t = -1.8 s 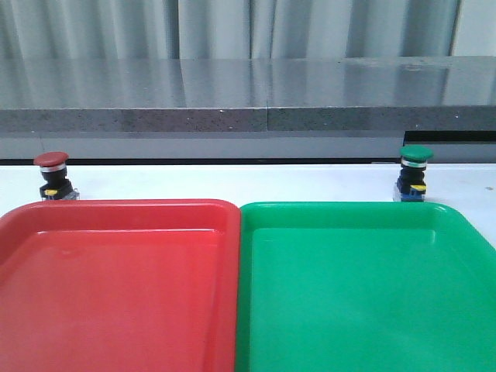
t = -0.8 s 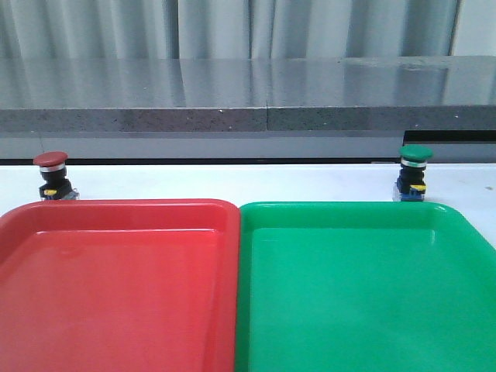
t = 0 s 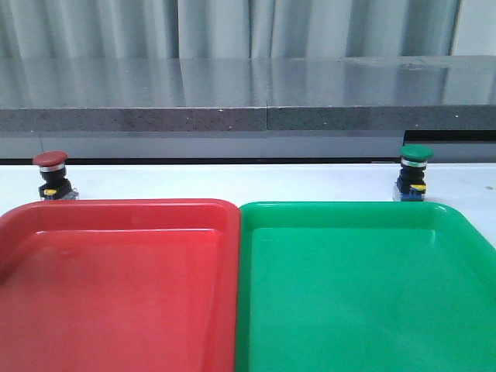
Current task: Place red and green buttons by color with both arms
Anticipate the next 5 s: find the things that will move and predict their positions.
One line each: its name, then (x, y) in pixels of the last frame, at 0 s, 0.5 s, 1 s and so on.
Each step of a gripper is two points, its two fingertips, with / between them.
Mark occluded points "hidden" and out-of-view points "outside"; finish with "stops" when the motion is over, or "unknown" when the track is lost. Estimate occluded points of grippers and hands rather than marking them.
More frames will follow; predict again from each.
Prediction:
red push button: (56, 178) (56, 178) (56, 178) (58, 178) (56, 141) (54, 104) (64, 142) (86, 204) (94, 239) stops
robot's left gripper: outside/(19, 76) (39, 153)/(86, 143) (78, 194)/(121, 186) (89, 193)/(116, 188) (94, 186)/(115, 181) (87, 109)/(109, 103) (83, 147)/(108, 140) (136, 219)/(163, 213) (131, 245)/(168, 237) (128, 214)/(172, 204) (82, 68)/(91, 64)

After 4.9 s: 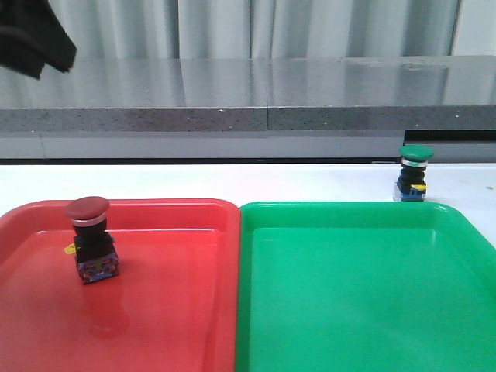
robot's left gripper: (95, 102)/(116, 95) outside outside outside outside outside stops
robot's right gripper: outside outside outside outside outside outside outside outside outside (464, 73)/outside (400, 131)/(449, 133)

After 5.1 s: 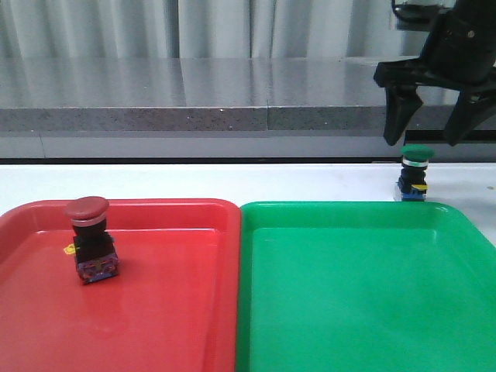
green push button: (413, 176) (413, 176) (420, 137) (418, 130) (395, 186) (364, 261) stops
robot's right gripper: (394, 142)/(440, 144) (392, 165)/(424, 166) (398, 132)/(426, 134) (404, 95)/(438, 100) (340, 193)/(376, 194) (335, 250)/(371, 250) (322, 239)/(382, 239) (396, 132)/(424, 135) outside outside outside

